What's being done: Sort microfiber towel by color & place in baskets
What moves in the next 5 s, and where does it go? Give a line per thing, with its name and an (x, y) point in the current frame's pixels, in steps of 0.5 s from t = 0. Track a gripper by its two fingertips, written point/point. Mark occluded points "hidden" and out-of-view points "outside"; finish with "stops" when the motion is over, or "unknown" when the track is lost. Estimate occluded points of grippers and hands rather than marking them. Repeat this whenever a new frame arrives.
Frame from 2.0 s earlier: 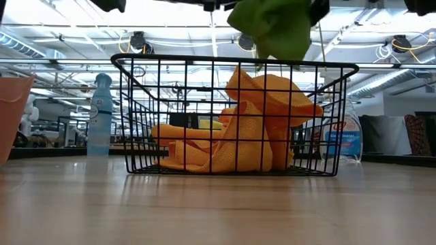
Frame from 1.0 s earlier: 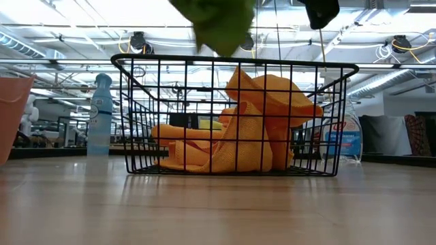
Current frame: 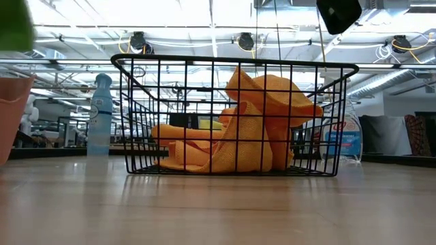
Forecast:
robot's left gripper: outside outside outside outside outside outside (149, 46)/(149, 46) (129, 60)/(129, 60) (116, 72)/(116, 72) (113, 68)/(113, 68) (112, 53)/(112, 53)
robot's right gripper: outside outside outside/(333, 5) outside/(332, 4) outside/(336, 2) (356, 25)/(354, 26) (374, 51)/(374, 51) (378, 66)/(378, 66) (377, 55)/(377, 55) (375, 51)/(375, 51) (360, 47)/(360, 47)

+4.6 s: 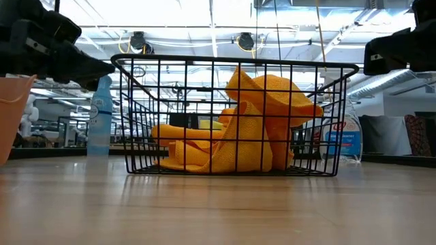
robot's left gripper: (114, 63)/(113, 63) (112, 52)/(112, 52) (112, 53)/(112, 53) (113, 62)/(113, 62) (113, 63)/(113, 63) (112, 64)/(112, 64) (109, 63)/(109, 63) (108, 47)/(108, 47) (109, 51)/(109, 51) stops
robot's right gripper: (373, 46)/(373, 46) (362, 47)/(362, 47) (383, 25)/(383, 25) (365, 35)/(365, 35) (354, 57)/(354, 57) stops

